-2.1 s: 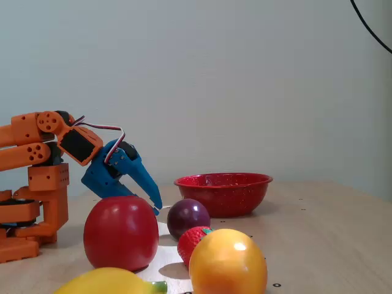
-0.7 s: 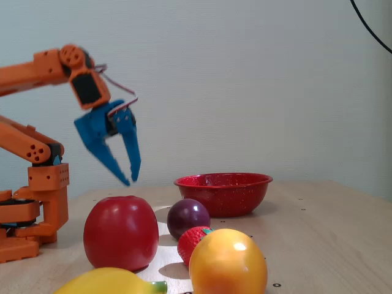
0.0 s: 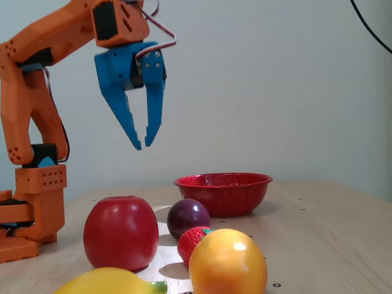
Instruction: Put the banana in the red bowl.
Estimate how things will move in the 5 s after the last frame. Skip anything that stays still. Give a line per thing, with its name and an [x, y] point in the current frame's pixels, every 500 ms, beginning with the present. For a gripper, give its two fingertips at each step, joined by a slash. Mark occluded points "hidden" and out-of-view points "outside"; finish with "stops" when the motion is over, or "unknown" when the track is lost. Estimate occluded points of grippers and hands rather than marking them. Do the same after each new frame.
blue robot gripper: [140, 149]/[148, 146] [100, 184]/[130, 180] [37, 249]/[134, 226] [8, 293]/[163, 249] [15, 293]/[175, 267] [22, 293]/[188, 284] [25, 293]/[196, 293] [24, 293]/[195, 293] [22, 293]/[178, 293] [22, 293]/[133, 293] [22, 293]/[101, 293]

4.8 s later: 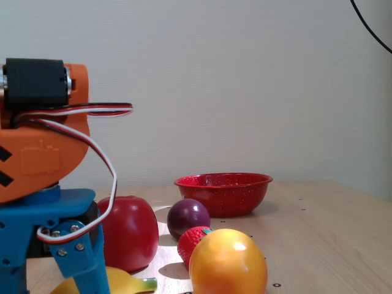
yellow banana: [88, 292] [91, 293] [77, 194] [148, 139] [182, 117] [204, 127] [220, 136] [228, 153] [233, 175] stops
blue robot gripper: [21, 293]/[102, 293] [22, 293]/[100, 293] [34, 221]/[106, 222] [119, 164]/[170, 157] [160, 139]/[196, 130] [186, 148]/[211, 130] [205, 158]/[224, 135] [206, 167]/[225, 140] [197, 171]/[219, 146] [197, 148]/[202, 143] [171, 161]/[176, 154]

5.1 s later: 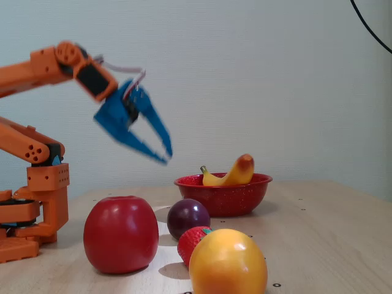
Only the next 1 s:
blue robot gripper: [166, 164]/[171, 156] [165, 206]/[169, 199] [170, 202]/[172, 195]

